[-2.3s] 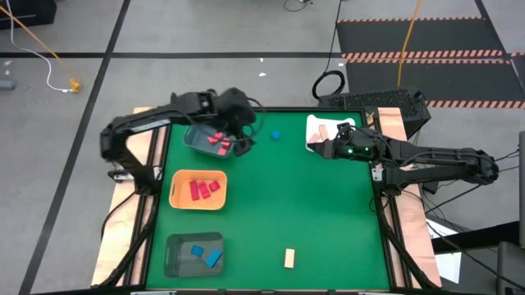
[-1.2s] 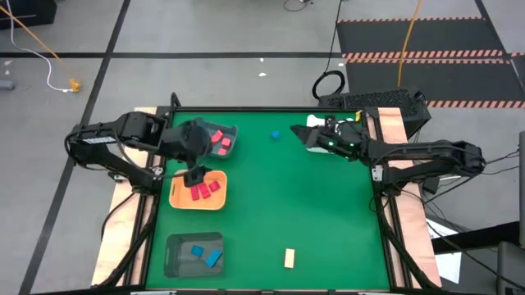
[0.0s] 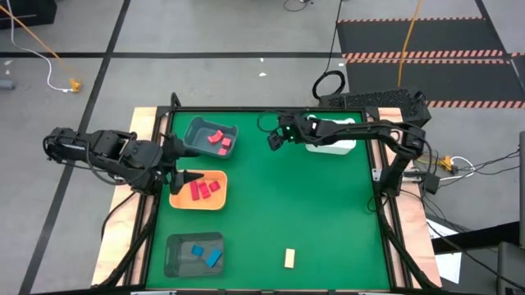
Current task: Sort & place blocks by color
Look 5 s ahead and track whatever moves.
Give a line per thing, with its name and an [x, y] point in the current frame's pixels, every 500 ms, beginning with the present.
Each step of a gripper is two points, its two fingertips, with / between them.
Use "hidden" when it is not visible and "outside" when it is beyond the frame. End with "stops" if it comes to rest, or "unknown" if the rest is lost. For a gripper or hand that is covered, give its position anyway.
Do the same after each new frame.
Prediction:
small blue block: hidden [276, 135] [276, 135] [275, 137] [270, 147] [255, 162] [242, 170] [240, 173] stops
robot's left gripper: [200, 156]/[204, 175] [201, 157]/[204, 176] [201, 157]/[204, 175] [203, 157]/[207, 175] [204, 161]/[208, 179] [199, 160]/[204, 178] [221, 164]/[220, 187] [238, 161]/[238, 184] [248, 164]/[248, 185] [248, 175]/[248, 180] [249, 175]/[248, 181]
robot's right gripper: [271, 132]/[281, 126] [269, 134]/[278, 127] [270, 135]/[278, 128] [272, 136]/[276, 132] [266, 146]/[268, 144] [253, 167]/[255, 163] [241, 171]/[242, 169] [240, 173]/[240, 172] [241, 177]/[241, 176] stops

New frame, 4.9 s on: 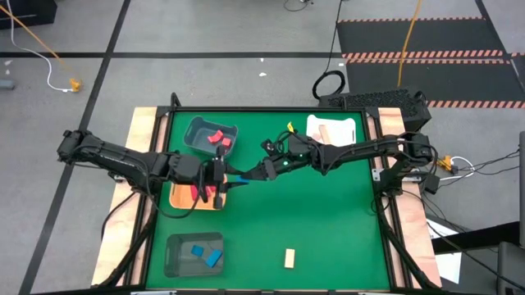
small blue block: [243, 177] [242, 176] [217, 180] hidden hidden [205, 248] [206, 247] stops
robot's left gripper: [248, 175]/[248, 181] [248, 174]/[248, 179] [225, 180]/[225, 185] [192, 237]/[191, 242] [194, 253]/[194, 258] [197, 250]/[201, 257] [220, 263]/[223, 268] [238, 250]/[236, 256] [251, 230]/[249, 235] [243, 235]/[237, 240] [232, 243]/[224, 247]
robot's right gripper: [242, 179]/[242, 179] [248, 173]/[246, 173] [259, 158]/[259, 157] [268, 188]/[269, 183] [287, 212]/[289, 203] [295, 223]/[294, 212] [302, 237]/[297, 224] [294, 242]/[289, 229] [288, 226]/[291, 222] [288, 228]/[291, 227] [281, 254]/[282, 254]

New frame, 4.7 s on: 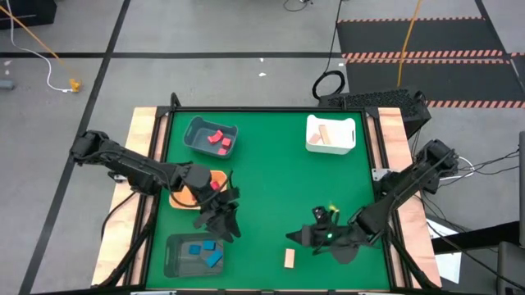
long wooden block: [290, 258] [290, 258] [290, 258] [290, 258] [290, 258] [290, 258] [290, 258] [290, 257] [295, 247] [304, 206] [312, 165]
robot's left gripper: [238, 238]/[231, 242] [231, 244]/[222, 247] [235, 241]/[227, 245] [250, 225]/[242, 229] [252, 224]/[245, 229] [254, 221]/[248, 226] [255, 219]/[250, 224] [255, 220]/[251, 224] [255, 219]/[251, 223] [256, 215]/[252, 221] [264, 183]/[261, 187]
robot's right gripper: [288, 235]/[290, 235] [280, 255]/[280, 255] [281, 263]/[282, 263] [291, 265]/[290, 256] [299, 261]/[291, 251] [292, 256]/[283, 249] [294, 264]/[283, 258] [293, 263]/[285, 258] [299, 254]/[295, 250] [300, 207]/[298, 202] [308, 146]/[309, 140]

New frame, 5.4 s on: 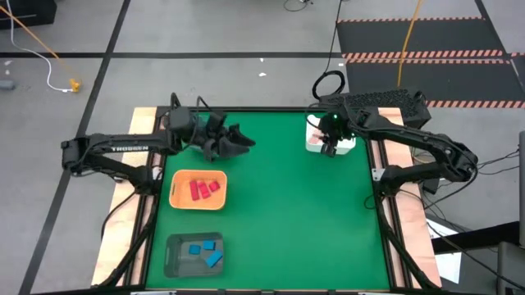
robot's left gripper: [255, 147]/[249, 153] [242, 127]/[235, 133] [242, 124]/[235, 130] [232, 126]/[224, 135] [208, 119]/[208, 130] [189, 127]/[192, 136] [196, 119]/[199, 128] [206, 132]/[207, 139] [207, 136]/[208, 142] stops
robot's right gripper: [318, 137]/[319, 132] [320, 134]/[322, 130] [322, 132]/[327, 126] [324, 124]/[329, 118] [326, 130]/[329, 124] [327, 136]/[330, 130] [327, 137]/[330, 130] [327, 136]/[330, 130] [322, 145]/[325, 139] [321, 147]/[324, 142] [322, 149]/[325, 145]

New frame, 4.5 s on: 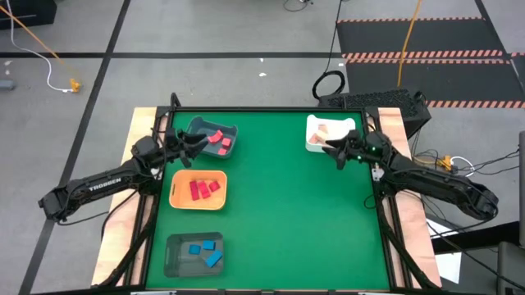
robot's left gripper: [207, 136]/[208, 143] [207, 136]/[208, 143] [207, 136]/[208, 143] [200, 132]/[201, 140] [190, 130]/[189, 139] [185, 129]/[183, 139] stops
robot's right gripper: [321, 147]/[324, 142] [322, 149]/[325, 145] [325, 142]/[326, 137] [324, 143]/[325, 138] [324, 143]/[325, 138] [324, 143]/[325, 138] [324, 143]/[325, 138] [329, 140]/[329, 135] [335, 139]/[335, 132] stops

